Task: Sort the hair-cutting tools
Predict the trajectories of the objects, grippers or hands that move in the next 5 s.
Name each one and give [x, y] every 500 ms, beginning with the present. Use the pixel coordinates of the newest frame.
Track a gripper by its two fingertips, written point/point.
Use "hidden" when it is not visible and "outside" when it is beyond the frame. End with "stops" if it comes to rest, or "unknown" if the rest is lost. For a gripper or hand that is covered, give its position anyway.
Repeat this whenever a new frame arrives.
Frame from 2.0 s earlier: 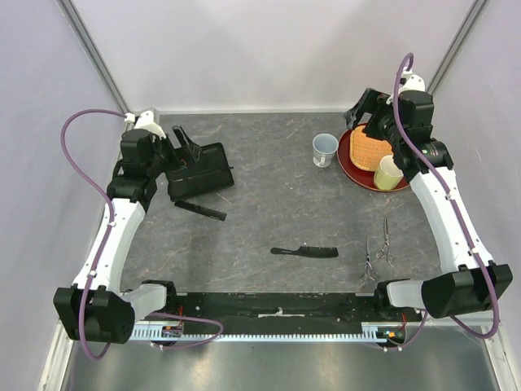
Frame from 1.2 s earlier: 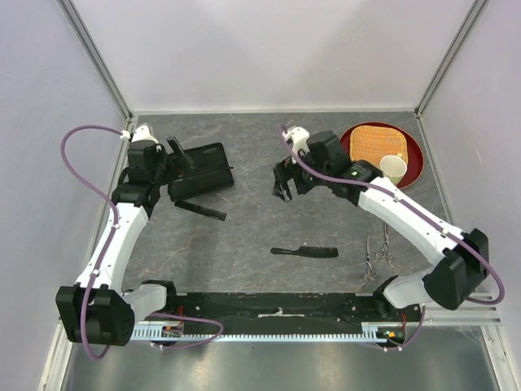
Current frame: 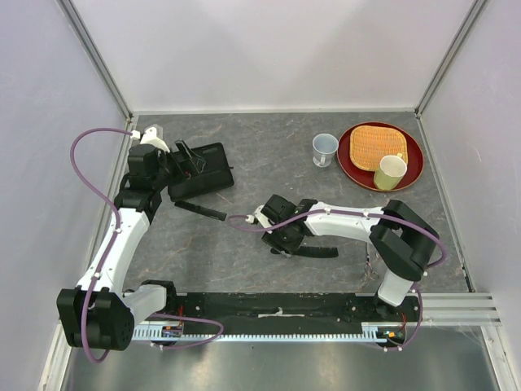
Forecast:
black comb with handle: [305, 252] [304, 250] [300, 237] [298, 233] [298, 233] [298, 233] [298, 232] [296, 229] [290, 224] [281, 221] [279, 221]
robot's left gripper: [181, 169]/[203, 160] [181, 168]/[203, 160] [182, 168]/[204, 160] [193, 172]/[213, 166] [196, 173]/[215, 167] [196, 173]/[215, 168] [197, 175]/[216, 170] [208, 189]/[223, 183] [220, 193]/[232, 187] [244, 197]/[252, 190] [260, 194]/[265, 190]
robot's right gripper: [285, 256]/[291, 245] [285, 248]/[287, 244] [281, 223]/[285, 220] [278, 220]/[285, 215] [281, 225]/[289, 219] [282, 226]/[285, 223] [282, 225]/[284, 224] [282, 220]/[283, 218] [275, 211]/[277, 210] [265, 208]/[267, 206] [262, 207]/[264, 205]

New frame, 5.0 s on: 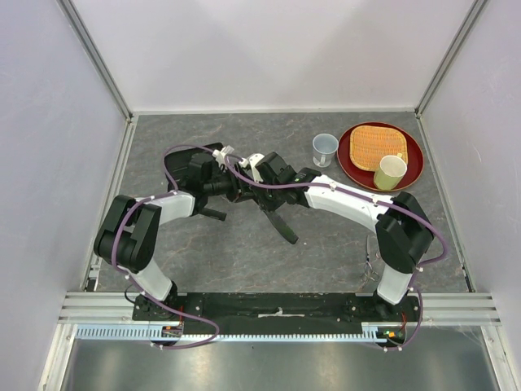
black comb with handle: [278, 221] [277, 218] [263, 185] [249, 152] [231, 128] [233, 118] [233, 109] [235, 109] [232, 113] [252, 132] [271, 144]
robot's left gripper: [260, 194]/[265, 190] [263, 196]/[263, 196] [260, 184]/[260, 184] [235, 133]/[235, 133] [205, 110]/[205, 110] [201, 101]/[201, 101] [203, 92]/[203, 92] [206, 91]/[206, 91] [201, 99]/[202, 88] [169, 157]/[183, 140] [158, 172]/[174, 160]
robot's right gripper: [262, 207]/[264, 205] [263, 203]/[264, 202] [256, 197]/[277, 187] [278, 150]/[306, 149] [271, 126]/[293, 131] [252, 121]/[264, 125] [253, 112]/[255, 116] [250, 115]/[251, 117] [248, 118]/[248, 118] [264, 137]/[264, 137] [278, 146]/[278, 146]

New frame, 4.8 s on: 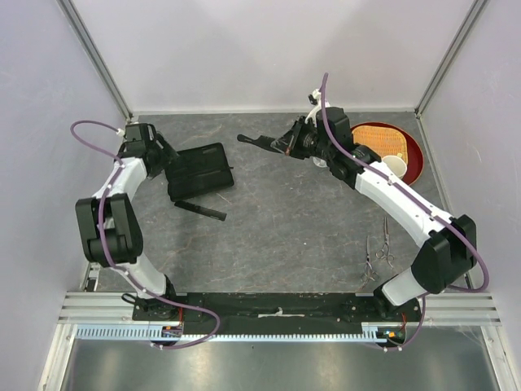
black comb with handle: [267, 143] [278, 145] [283, 146] [286, 151] [290, 172] [292, 195] [291, 207] [290, 213] [282, 212] [269, 212] [261, 212]
open black zip case: [199, 171] [199, 171] [207, 169] [236, 178] [255, 187] [256, 190] stops
robot's left gripper: [160, 171]/[176, 157] [158, 170]/[171, 159] [172, 164]/[172, 164] [202, 166]/[202, 166] [223, 175]/[226, 173] [230, 182]/[233, 181] [232, 209]/[234, 209] [232, 211]/[233, 211] [231, 213]/[231, 213] stops
robot's right gripper: [274, 144]/[274, 144] [283, 146]/[283, 146] [288, 146]/[288, 146] [289, 147]/[289, 147] [292, 173]/[292, 173] [298, 198]/[298, 198] [303, 206]/[303, 206] [302, 213]/[302, 213] [294, 210]/[294, 210] [282, 211]/[282, 211] [270, 212]/[270, 212]

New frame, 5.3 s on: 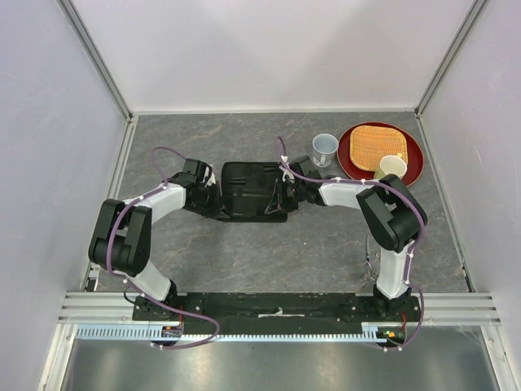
straight black comb: [200, 210] [200, 210] [200, 210] [200, 210] [200, 210] [199, 210] [198, 210] [198, 210] [199, 214] [209, 224] [231, 235]
robot's left gripper: [229, 216]/[229, 216] [229, 217]/[229, 217] [229, 216]/[229, 216] [221, 205]/[224, 204] [206, 204]/[217, 200] [178, 205]/[189, 197] [166, 198]/[176, 189] [164, 210]/[175, 199] [154, 209]/[165, 198] [157, 209]/[167, 198] [159, 208]/[169, 196]
robot's right gripper: [268, 212]/[268, 213] [263, 211]/[275, 213] [280, 211]/[295, 211] [285, 200]/[298, 199] [274, 206]/[281, 204] [236, 203]/[246, 197] [200, 215]/[213, 202] [202, 215]/[212, 204] [214, 232]/[219, 225] [222, 236]/[225, 230] [261, 260]/[266, 251]

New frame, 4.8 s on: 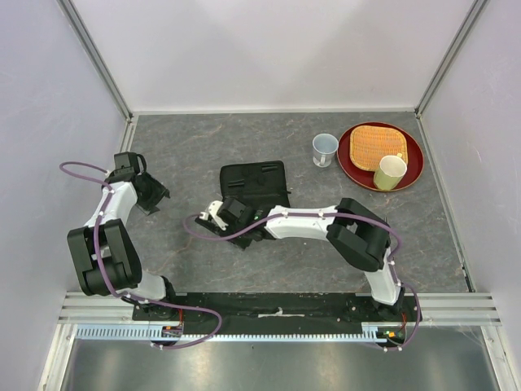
straight black comb: [220, 231] [243, 239] [243, 243] [244, 243] [243, 243] [244, 243] [244, 243] [243, 243] [242, 239] [239, 235] [243, 220]
robot's right gripper: [238, 245]/[241, 239] [275, 268]/[282, 254] [258, 259]/[267, 242] [256, 257]/[264, 244] [259, 255]/[264, 246] [259, 256]/[264, 247] [259, 256]/[263, 249] [259, 255]/[262, 249] [260, 255]/[263, 249] [255, 249]/[258, 243] [254, 234]/[258, 228]

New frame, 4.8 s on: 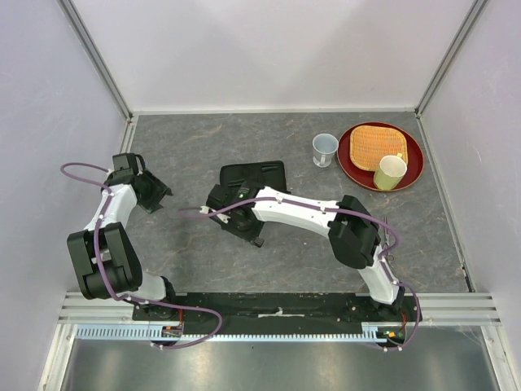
straight black comb: [240, 228] [250, 203] [254, 187] [252, 182] [248, 180] [244, 146] [238, 95] [225, 73] [222, 71] [224, 75] [225, 78]
robot's left gripper: [161, 205]/[170, 194] [191, 197]/[197, 188] [232, 184]/[238, 180] [241, 174]/[247, 171] [246, 166]/[246, 166] [243, 132]/[243, 132] [231, 75]/[231, 75] [205, 56]/[205, 56] [200, 54]/[200, 54] [204, 58]/[204, 58] [207, 62]/[207, 62]
robot's right gripper: [253, 241]/[257, 235] [262, 215]/[266, 210] [265, 201]/[271, 197] [259, 198]/[265, 194] [257, 201]/[266, 195] [256, 167]/[284, 156] [288, 108]/[318, 109] [259, 86]/[279, 84] [238, 83]/[244, 84] [239, 76]/[243, 78] [232, 85]/[234, 86]

